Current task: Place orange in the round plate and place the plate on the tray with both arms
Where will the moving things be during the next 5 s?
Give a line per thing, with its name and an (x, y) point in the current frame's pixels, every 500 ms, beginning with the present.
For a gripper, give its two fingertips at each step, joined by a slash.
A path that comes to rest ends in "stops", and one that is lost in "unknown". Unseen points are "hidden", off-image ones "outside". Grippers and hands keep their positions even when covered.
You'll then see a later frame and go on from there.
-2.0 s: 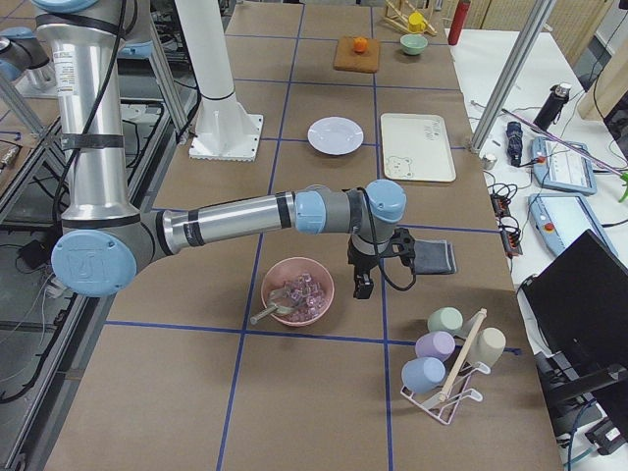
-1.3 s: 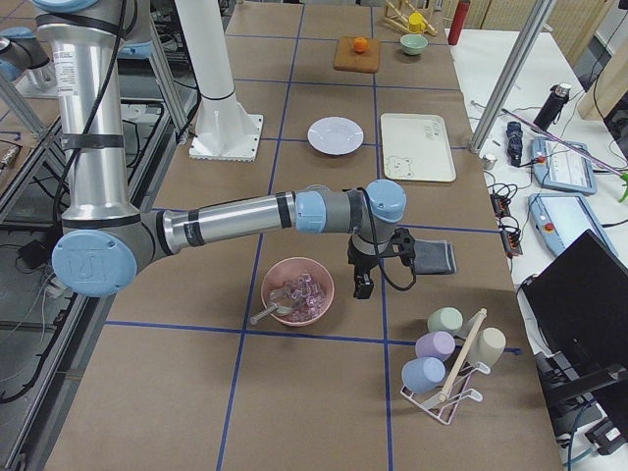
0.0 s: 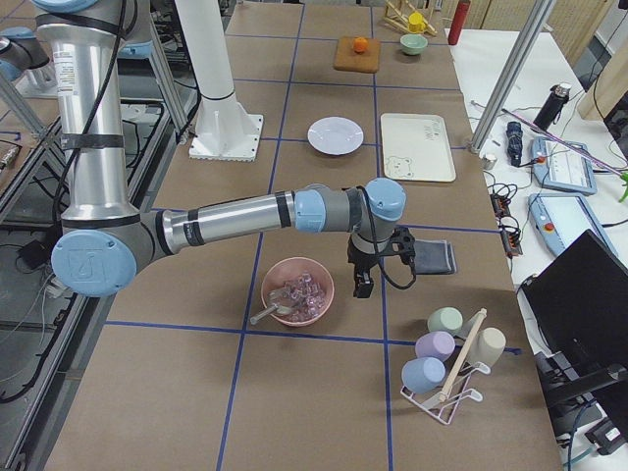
orange: (360, 44) (360, 44) (360, 44) (360, 44) (360, 44) (360, 44) (360, 44) (360, 44) (360, 48) (358, 58) (357, 69)
robot's left gripper: outside/(359, 6) outside/(360, 6) (363, 1)/(358, 9) (362, 11)/(357, 21) (363, 22)/(359, 31) (363, 30)/(360, 39) (362, 33)/(359, 43) (362, 38)/(359, 47) (362, 42)/(360, 51) (364, 45)/(363, 51) (359, 62)/(361, 68)

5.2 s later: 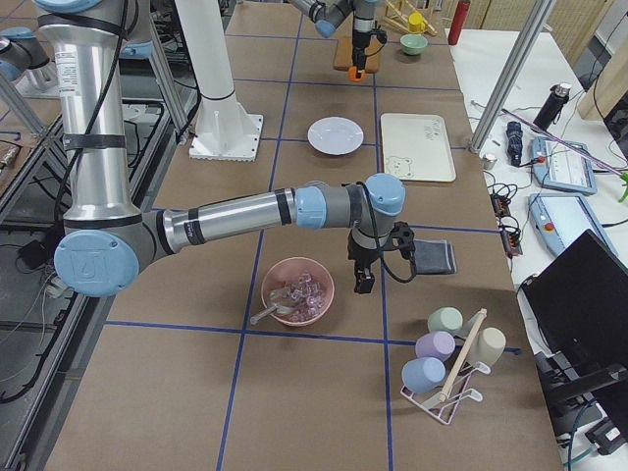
orange: (356, 74) (345, 103) (339, 120) (337, 128) (336, 133) (336, 136) hidden hidden hidden hidden (336, 136)
robot's left gripper: (355, 75)/(358, 80) (344, 103)/(347, 111) (339, 125)/(343, 134) (336, 129)/(339, 139) (336, 128)/(341, 140) (341, 116)/(346, 127) (349, 82)/(351, 91) (359, 54)/(360, 62) (361, 44)/(362, 52) stops
robot's right gripper: (352, 260)/(358, 290) (352, 256)/(359, 286) (351, 253)/(359, 283) (350, 251)/(358, 280) (351, 247)/(360, 275) (361, 221)/(366, 248) (357, 185)/(356, 210) (352, 158)/(347, 182) (345, 138)/(337, 161) (336, 128)/(328, 150) (336, 131)/(327, 151)

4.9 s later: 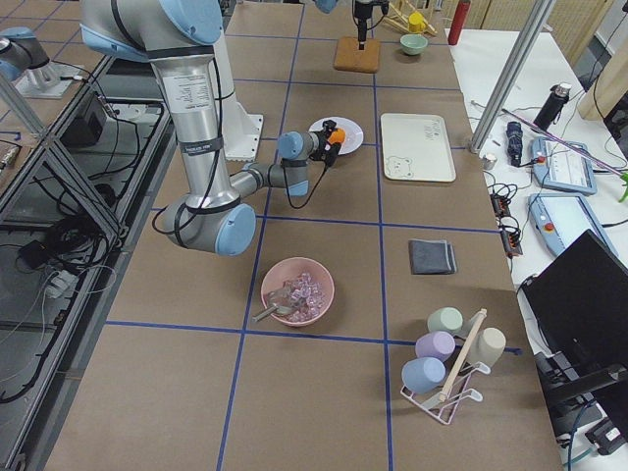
orange: (336, 136) (336, 136) (336, 136) (336, 136) (336, 136) (336, 135) (338, 131) (348, 128) (365, 124) (384, 123) (408, 134)
white round plate: (336, 135) (336, 135) (336, 135) (336, 135) (335, 135) (335, 134) (337, 131) (345, 127) (359, 122) (375, 120) (398, 131)
robot's right gripper: (336, 130)/(327, 151) (336, 133)/(327, 153) (336, 134)/(326, 154) (338, 132)/(328, 153) (336, 136)/(327, 156) (337, 136)/(328, 155) (337, 136)/(330, 151) (335, 136)/(334, 137) (344, 124)/(343, 125) (369, 130)/(368, 131) (397, 136)/(396, 137)

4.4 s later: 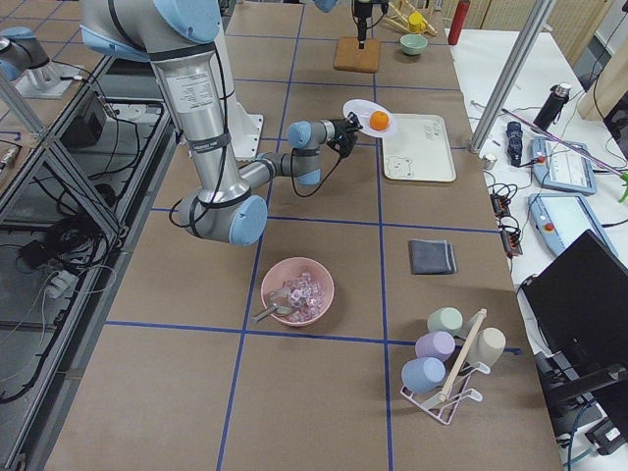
orange: (379, 121) (402, 131) (425, 141) (421, 142) stops
white round plate: (370, 118) (392, 128) (414, 138) stops
robot's left gripper: (361, 43)/(362, 51) (359, 40)/(359, 48) (353, 36)/(353, 43) (352, 35)/(352, 42) (352, 35)/(353, 42) (352, 35)/(352, 43) (352, 35)/(352, 43) (354, 30)/(354, 38) (358, 17)/(356, 26) (360, 8)/(356, 18) (360, 7)/(356, 17)
robot's right gripper: (361, 127)/(361, 128) (391, 135)/(391, 136) (403, 140)/(403, 141) (404, 130)/(397, 140) (382, 120)/(369, 138) (359, 125)/(348, 147) (368, 147)/(360, 172) (387, 182)/(382, 211) (389, 209)/(388, 240) (389, 234)/(392, 265) (387, 257)/(394, 288)

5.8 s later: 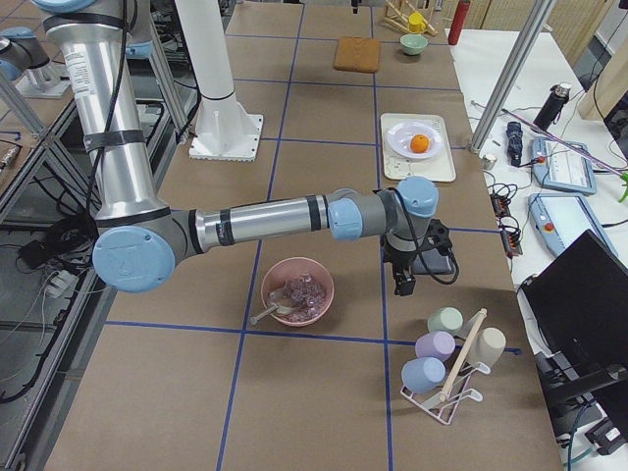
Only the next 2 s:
robot's right gripper: (386, 263)/(398, 293) (391, 247)/(401, 276) (376, 249)/(385, 278) stops

